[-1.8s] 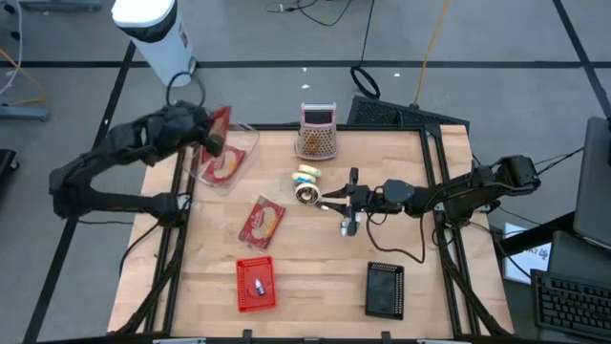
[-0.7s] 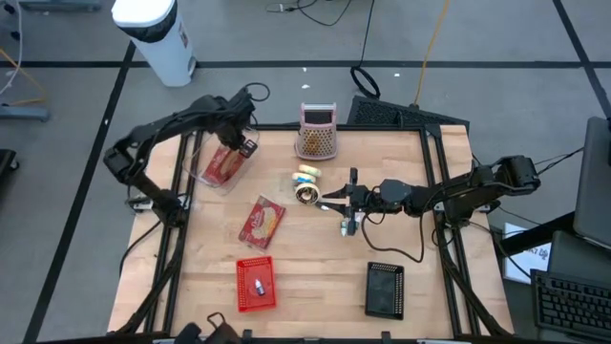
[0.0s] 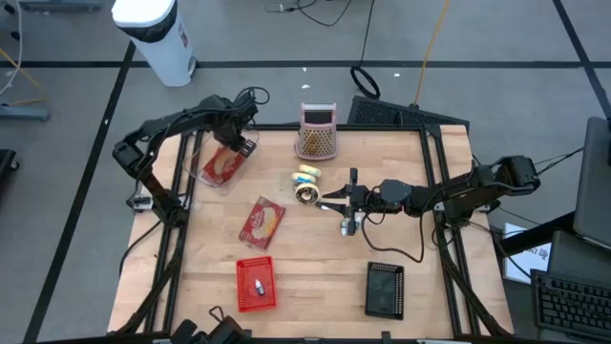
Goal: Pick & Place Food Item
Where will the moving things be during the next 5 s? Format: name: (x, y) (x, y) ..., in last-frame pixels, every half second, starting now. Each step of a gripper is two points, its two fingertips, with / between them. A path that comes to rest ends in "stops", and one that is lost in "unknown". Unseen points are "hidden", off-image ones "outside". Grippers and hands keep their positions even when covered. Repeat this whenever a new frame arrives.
dark blue marker: hidden hidden hidden hidden hidden (355, 189) (355, 189) (347, 187) (334, 198) stops
robot's left gripper: (227, 145)/(233, 150) (215, 137)/(227, 147) (234, 122)/(247, 131) (276, 137)/(283, 150) (284, 165)/(288, 176) (294, 175)/(298, 187) (298, 175)/(302, 187) (300, 178)/(303, 190) (315, 185)/(316, 200) (336, 191)/(336, 207) (336, 192)/(337, 202)
robot's right gripper: (321, 201)/(322, 196) (321, 201)/(322, 196) (322, 198)/(323, 193) (320, 199)/(324, 186) (349, 189)/(356, 177) (357, 193)/(362, 183) (358, 194)/(361, 188) (347, 191)/(349, 187) (336, 203)/(335, 198) stops

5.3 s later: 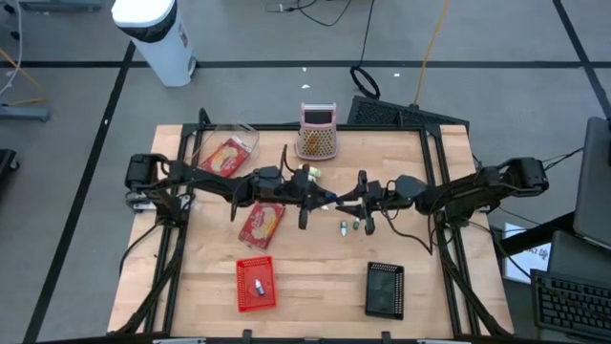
dark blue marker: (332, 198) (305, 227) (268, 270) (264, 278) stops
small bottle with green cap: (357, 222) (357, 222) (357, 222) (357, 222) (357, 222) (357, 222) (357, 222) (356, 221) (348, 207) stops
robot's left gripper: (335, 196)/(335, 198) (311, 222)/(310, 225) (261, 282)/(261, 284) (257, 279)/(258, 282) (254, 272)/(258, 281) (269, 254)/(271, 266) (289, 221)/(291, 234) (291, 209)/(294, 221) stops
robot's right gripper: (336, 207)/(335, 200) (336, 209)/(335, 201) (336, 207)/(335, 199) (336, 207)/(335, 199) (336, 206)/(335, 198) (342, 213)/(342, 205) (356, 223)/(357, 212) (357, 226)/(359, 213) (353, 207)/(358, 196) (350, 208)/(351, 196) (349, 214)/(348, 202)

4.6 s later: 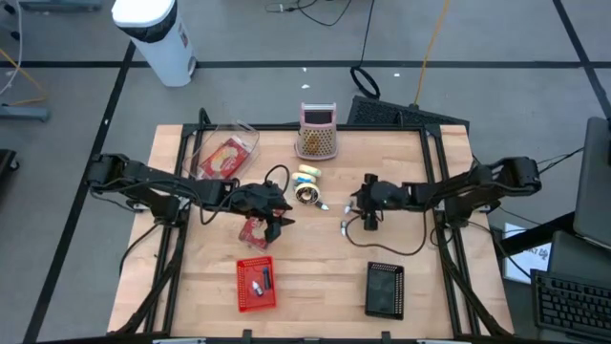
small bottle with green cap: (348, 207) (346, 209) (344, 210) (336, 206) (325, 198) (322, 198) (322, 197) (323, 197) (303, 237) (277, 272) (260, 281)
robot's left gripper: (292, 208)/(295, 221) (293, 208)/(295, 221) (292, 208)/(295, 221) (297, 203)/(301, 215) (301, 190)/(307, 197) (317, 194)/(322, 200) (318, 194)/(322, 198) (319, 195)/(320, 196) (308, 229)/(307, 231) (262, 278)/(261, 281) (256, 270)/(256, 280)
robot's right gripper: (349, 209)/(350, 196) (350, 214)/(348, 203) (347, 215)/(347, 208) (337, 209)/(337, 205) (326, 200)/(326, 195) (323, 200)/(323, 195) (323, 200)/(323, 195) (323, 200)/(324, 194) (324, 196)/(326, 188) stops

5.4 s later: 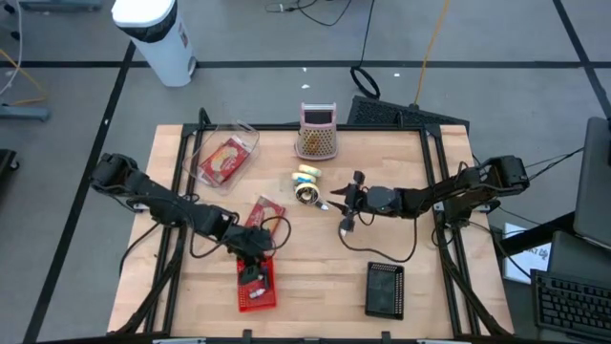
small white bottle with dark cap: (344, 228) (344, 228) (344, 228) (343, 228) (343, 227) (342, 226) (342, 225) (339, 223) (324, 200) stops
robot's left gripper: (267, 261)/(267, 273) (282, 227)/(284, 240) (285, 222)/(287, 234) (287, 222)/(288, 234) (287, 222)/(288, 234) (286, 222)/(288, 234) (287, 221)/(288, 234) (294, 216)/(296, 229) (314, 198)/(319, 209) (321, 190)/(327, 199) (332, 192)/(337, 202)
robot's right gripper: (328, 201)/(330, 193) (341, 239)/(340, 231) (347, 237)/(346, 229) (343, 228)/(341, 219) (339, 231)/(336, 218) (344, 229)/(342, 217) (345, 228)/(344, 218) (340, 222)/(340, 219) (324, 199)/(325, 195) stops

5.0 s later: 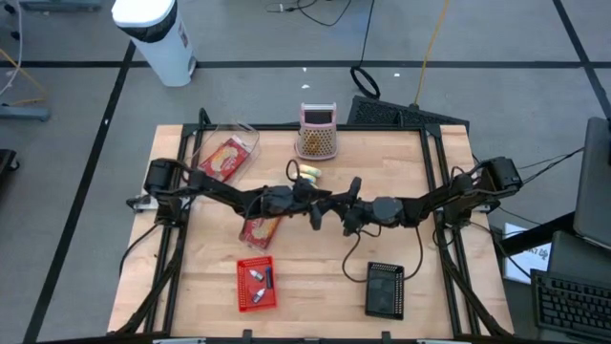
red food packet: (262, 224) (262, 224) (262, 224) (262, 224) (262, 224) (262, 224) (262, 224) (262, 223) (261, 220) (251, 208) (241, 195)
small white bottle with dark cap: (323, 201) (325, 200) (311, 214) (277, 254) (253, 292) (249, 298) stops
robot's left gripper: (332, 192)/(337, 202) (333, 198)/(335, 201) (322, 186)/(323, 189) (281, 257)/(280, 261) (254, 286)/(253, 292) (266, 259)/(267, 267) (270, 206)/(277, 212) (271, 204)/(284, 215) (273, 208)/(281, 214) (276, 207)/(277, 207) (263, 184)/(263, 184)
robot's right gripper: (324, 202)/(325, 198) (324, 203)/(325, 198) (325, 199)/(328, 190) (326, 192)/(329, 184) stops

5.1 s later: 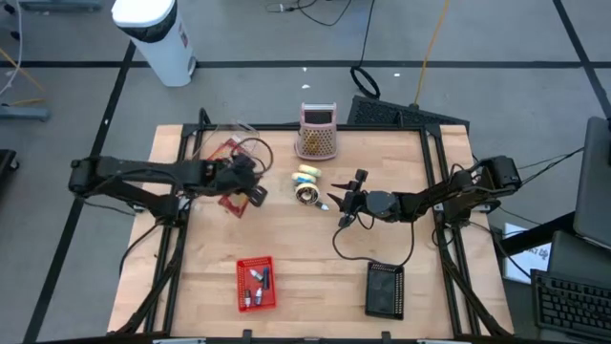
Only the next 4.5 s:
red food packet: (239, 193) (250, 205) (262, 217) (269, 226) (270, 222) (248, 195) (220, 163) (216, 160) (219, 163) (220, 164)
robot's left gripper: (258, 179)/(258, 179) (264, 165)/(264, 165) (285, 193)/(285, 193) (253, 237)/(253, 237) (264, 234)/(264, 234) (262, 159)/(262, 159) (220, 122)/(220, 122) (232, 132)/(232, 132) (236, 145)/(236, 145) (236, 146)/(236, 146)

